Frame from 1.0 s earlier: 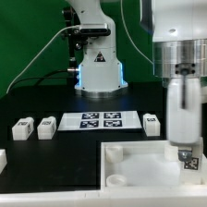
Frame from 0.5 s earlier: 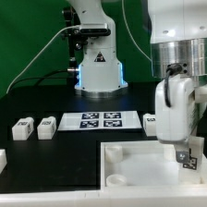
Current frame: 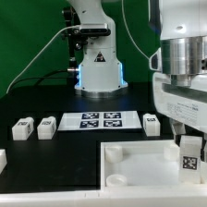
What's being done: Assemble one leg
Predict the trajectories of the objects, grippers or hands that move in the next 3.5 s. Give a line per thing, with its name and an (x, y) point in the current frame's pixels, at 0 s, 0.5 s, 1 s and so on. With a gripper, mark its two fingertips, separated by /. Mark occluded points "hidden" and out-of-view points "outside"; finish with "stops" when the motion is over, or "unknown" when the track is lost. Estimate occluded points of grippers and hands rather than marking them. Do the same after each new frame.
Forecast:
gripper: (184, 146)/(205, 159) (170, 149)/outside (173, 150)/outside (179, 149)/(194, 155) (187, 147)/(186, 156) (186, 147)/(183, 155) (188, 140)/(184, 155) (194, 128)/(192, 142)

